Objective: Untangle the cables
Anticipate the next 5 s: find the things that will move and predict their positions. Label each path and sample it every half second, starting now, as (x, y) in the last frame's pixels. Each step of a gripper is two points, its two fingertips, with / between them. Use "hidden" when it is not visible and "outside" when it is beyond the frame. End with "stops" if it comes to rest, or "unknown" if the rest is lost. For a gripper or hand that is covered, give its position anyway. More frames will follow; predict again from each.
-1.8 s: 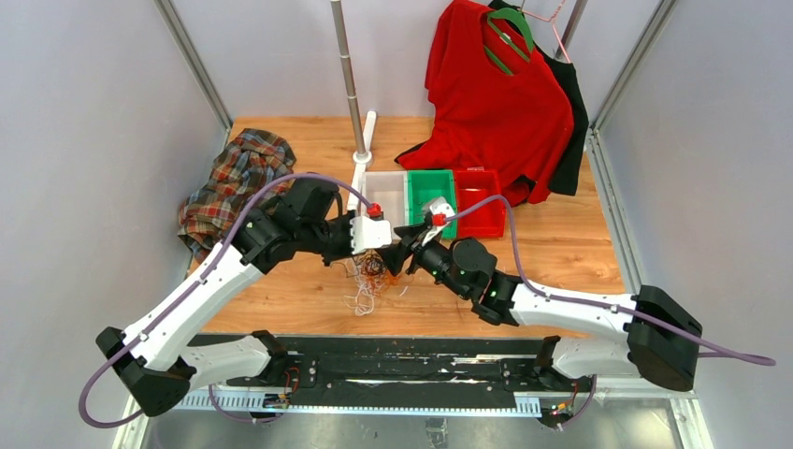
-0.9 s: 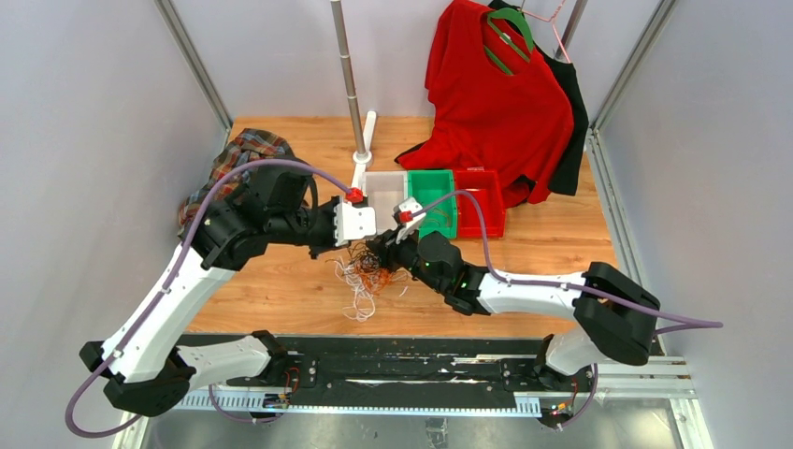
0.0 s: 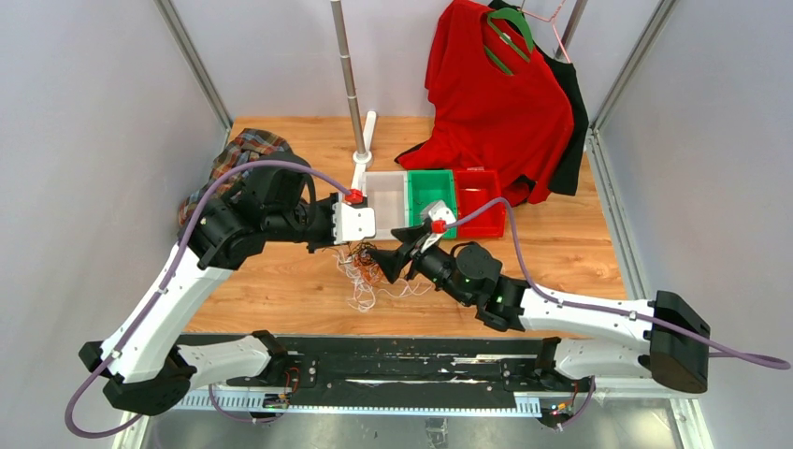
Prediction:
thin black cable: (362, 257) (358, 254) (357, 249) (349, 212) (348, 195) (360, 211) (377, 214) (385, 204) (389, 210) (390, 205) (389, 203)
white cable: (359, 282) (343, 272) (338, 268) (354, 279) (365, 287) stops
short white cable: (357, 275) (342, 270) (339, 264) (357, 273) (369, 280) stops
looped white cable: (387, 285) (387, 281) (376, 275) (368, 282) (368, 289) stops
orange and black cable tangle: (368, 265) (363, 261) (364, 259) (380, 273) (391, 283) stops
robot's left gripper: (357, 230)/(357, 230) (358, 230)/(358, 230) (356, 224)/(356, 224) (349, 196)/(349, 196) (325, 113)/(325, 113) (365, 175)/(365, 175) (394, 174)/(394, 174) (399, 169)/(399, 169) (388, 167)/(396, 189) (365, 184)/(375, 215) (346, 268)/(347, 296)
robot's right gripper: (369, 248)/(390, 231) (354, 250)/(369, 236) (356, 243)/(365, 236) (387, 266)/(390, 264) (399, 282)/(404, 279) (402, 265)/(425, 253) (428, 251)/(453, 244) (442, 250)/(468, 244) (449, 254)/(475, 247) (450, 261)/(476, 252) (435, 261)/(460, 251)

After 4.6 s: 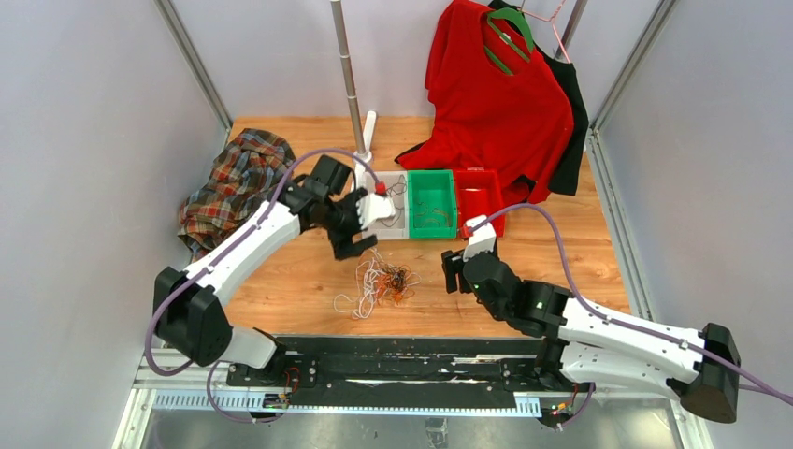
white cable: (365, 287) (365, 287) (365, 286) (363, 283) (360, 275) (356, 265) (366, 256) (373, 241) (350, 233) (343, 245) (363, 290)
short white cable: (369, 280) (369, 280) (369, 280) (367, 277) (363, 271) (357, 263) (364, 266) (376, 269) (380, 266) (383, 267) (383, 274)
looped white cable: (368, 289) (368, 289) (368, 289) (365, 287) (365, 283) (365, 276) (374, 279) (390, 284) (394, 280) stops
robot's left gripper: (355, 224)/(361, 254) (355, 261)/(358, 288) (375, 258)/(378, 266) (375, 256)/(375, 256) (374, 238)/(374, 238) (378, 221)/(378, 221) (373, 177)/(373, 177) (341, 113)/(341, 113) (253, 23)/(253, 23) (301, 179)/(301, 179) (340, 236)/(352, 274)
robot's right gripper: (445, 263)/(470, 254) (432, 260)/(457, 251) (426, 258)/(448, 251) (418, 258)/(439, 250) (379, 248)/(403, 234) (362, 238)/(380, 227) (366, 248)/(377, 242) (386, 271)/(401, 264) (388, 272)/(405, 265) (397, 272)/(411, 264) (393, 272)/(396, 270)

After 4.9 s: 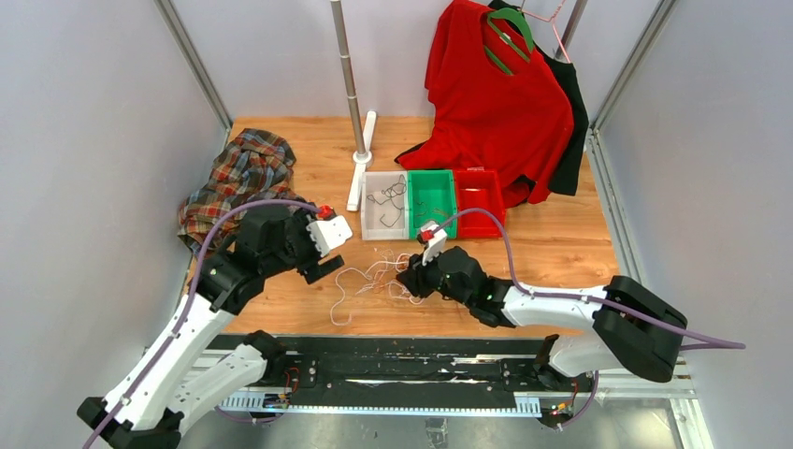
white cable: (363, 288) (363, 292) (362, 292) (357, 289) (355, 288) (352, 288) (358, 277) (371, 257) (352, 220) (292, 177) (330, 220)
short white cable: (384, 273) (381, 276) (378, 279) (366, 278) (360, 278) (356, 278) (360, 269) (373, 255) (360, 233) (305, 198) (342, 229)
looped white cable: (399, 282) (394, 283) (392, 284) (378, 282) (371, 282) (366, 282) (365, 283) (377, 285) (402, 274) (396, 266) (385, 269)
orange and black cable tangle: hidden hidden (392, 269) (385, 275) (382, 277) (379, 273) (382, 268) (394, 263) (412, 264) (415, 275) (413, 276)
robot's left gripper: (320, 226)/(337, 259) (363, 250)/(366, 281) (370, 254)/(371, 267) (364, 257)/(364, 257) (362, 258)/(362, 258) (365, 258)/(365, 258) (367, 250)/(367, 250) (358, 224)/(358, 224) (323, 173)/(323, 173) (266, 97)/(266, 97) (319, 179)/(319, 179)
robot's right gripper: (398, 275)/(403, 271) (386, 271)/(389, 268) (382, 272)/(385, 270) (382, 268)/(396, 257) (381, 265)/(395, 255) (370, 264)/(384, 253) (362, 261)/(375, 251) (394, 266)/(400, 263) (420, 272)/(422, 271) (431, 277)/(434, 276) (401, 243)/(423, 228)

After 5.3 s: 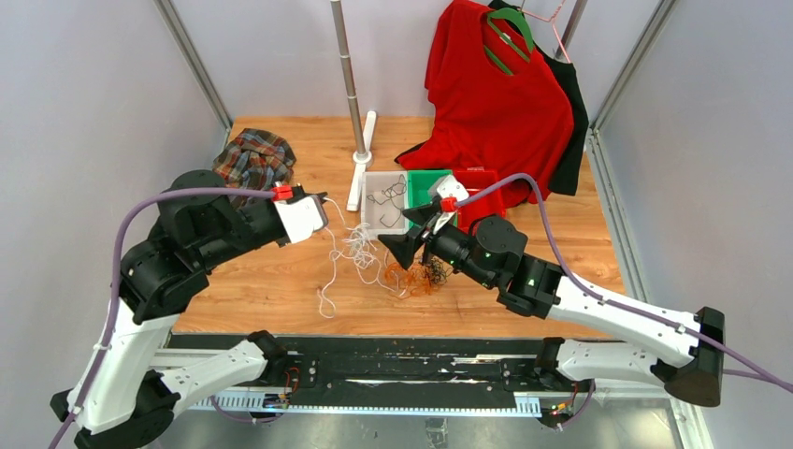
white cable: (344, 249) (347, 241) (343, 242) (340, 244) (335, 241) (316, 195) (310, 166) (338, 222) (344, 235) (366, 205) (439, 143)
short white cable: (356, 249) (356, 247) (354, 245) (353, 242) (353, 248) (347, 233) (333, 251) stops
robot's left gripper: (330, 196)/(330, 196) (334, 203)/(334, 203) (337, 212)/(337, 212) (329, 211)/(329, 211) (311, 191)/(311, 191) (286, 132)/(286, 132) (281, 107)/(281, 107) (327, 172)/(327, 172) (342, 196)/(342, 196) (335, 190)/(338, 200) (313, 160)/(336, 210)
robot's right gripper: (378, 236)/(400, 213) (348, 246)/(363, 224) (348, 227)/(362, 213) (365, 236)/(376, 227) (396, 254)/(398, 253) (430, 274)/(430, 274) (411, 244)/(436, 232) (386, 221)/(411, 193) (338, 250)/(349, 209) (339, 216)/(339, 215) (443, 129)/(444, 129)

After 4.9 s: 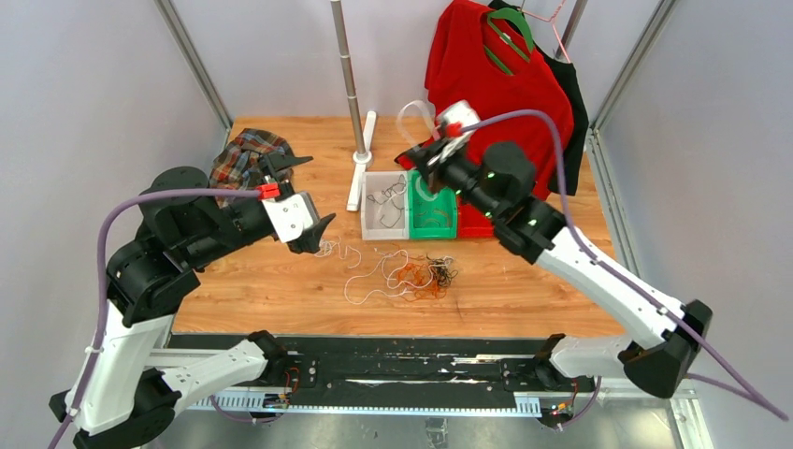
white cable: (419, 144) (487, 141) (483, 169) (480, 192) (480, 200) stops
robot's left gripper: (316, 159)/(338, 211) (311, 170)/(334, 216) (311, 172)/(335, 217) (312, 172)/(336, 218) (310, 169)/(335, 215) (308, 168)/(334, 214) (308, 168)/(334, 214) (307, 167)/(333, 213) (310, 166)/(335, 212) (303, 173)/(329, 210) (300, 191)/(323, 220)
robot's right gripper: (406, 153)/(407, 152) (487, 121)/(488, 121) (492, 140)/(492, 140) (484, 173)/(485, 173) (478, 183)/(490, 181) (474, 181)/(489, 179) (478, 180)/(485, 180) (478, 208)/(479, 208) (476, 176)/(484, 175) (489, 188)/(493, 188) (483, 210)/(483, 210)

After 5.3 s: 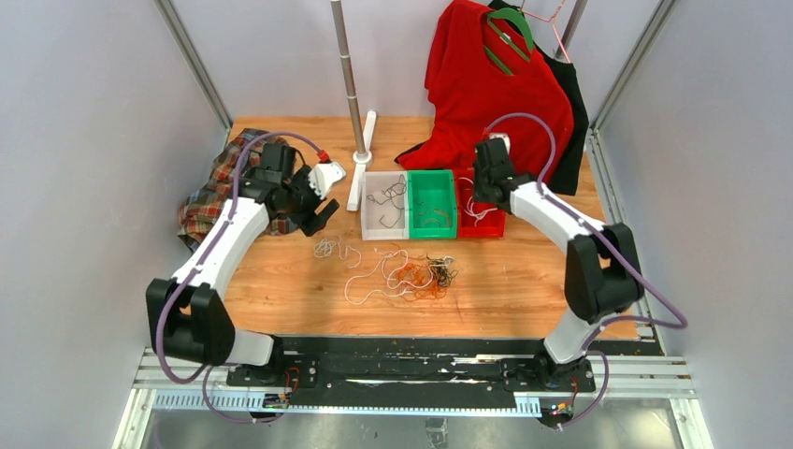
short white cable: (335, 253) (335, 253) (332, 247) (335, 239) (343, 236) (353, 230) (416, 196) (469, 178) (473, 202) stops
robot's left gripper: (308, 204)/(325, 226) (318, 231)/(328, 244) (324, 243)/(324, 244) (324, 216)/(324, 216) (338, 225)/(338, 225) (337, 231)/(337, 231) (328, 213)/(341, 253) (321, 214)/(337, 252) (316, 216)/(333, 253) (327, 245)/(339, 277) (344, 270)/(353, 294)
robot's right gripper: (479, 194)/(487, 194) (452, 205)/(466, 204) (448, 211)/(453, 210) (403, 219)/(417, 213) (341, 248)/(352, 234) (355, 241)/(355, 240) (423, 188)/(424, 187) (485, 160)/(486, 160) (485, 177)/(495, 176) (460, 185)/(473, 183) (442, 224)/(453, 221)

